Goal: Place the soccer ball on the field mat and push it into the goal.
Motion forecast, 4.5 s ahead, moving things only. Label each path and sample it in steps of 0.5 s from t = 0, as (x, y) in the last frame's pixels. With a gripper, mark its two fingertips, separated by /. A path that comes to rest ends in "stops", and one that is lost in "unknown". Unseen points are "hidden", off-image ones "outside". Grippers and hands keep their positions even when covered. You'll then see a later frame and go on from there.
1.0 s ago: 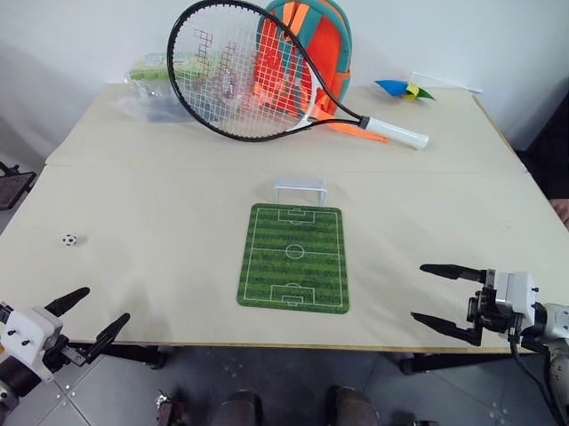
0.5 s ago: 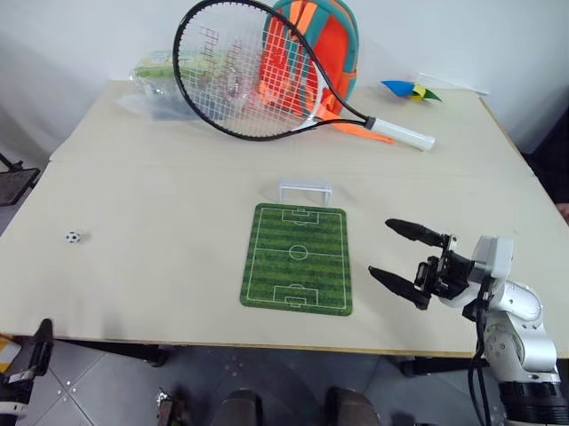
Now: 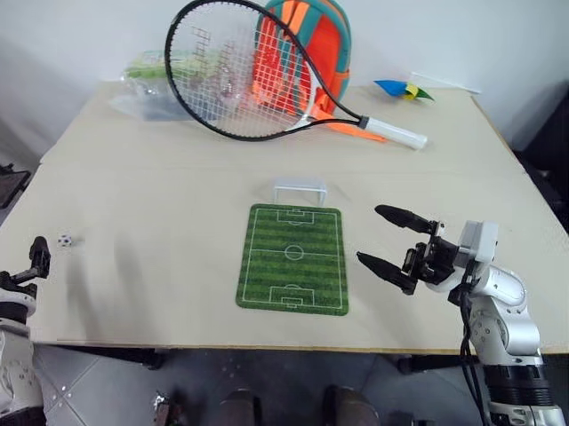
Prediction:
small soccer ball: (69, 240) (106, 233) (153, 225) (199, 217) (290, 291) (293, 293) (293, 295) (285, 294) (291, 293) (292, 280)
left gripper: (37, 243)/(42, 237) (98, 223)/(104, 222) (156, 213)/(164, 219) (215, 203)/(223, 216) (308, 287)/(308, 301) (312, 289)/(311, 304) (316, 283)/(315, 311) (284, 269)/(286, 300) (292, 332)/(293, 340) (306, 287)/(307, 292)
right gripper: (375, 209)/(357, 253) (384, 221)/(367, 267) (396, 234)/(382, 282) (409, 247)/(397, 296) (434, 287)/(427, 344) (429, 288)/(418, 343) (422, 283)/(411, 339) (422, 277)/(408, 330) (420, 282)/(413, 338) (427, 299)/(415, 353)

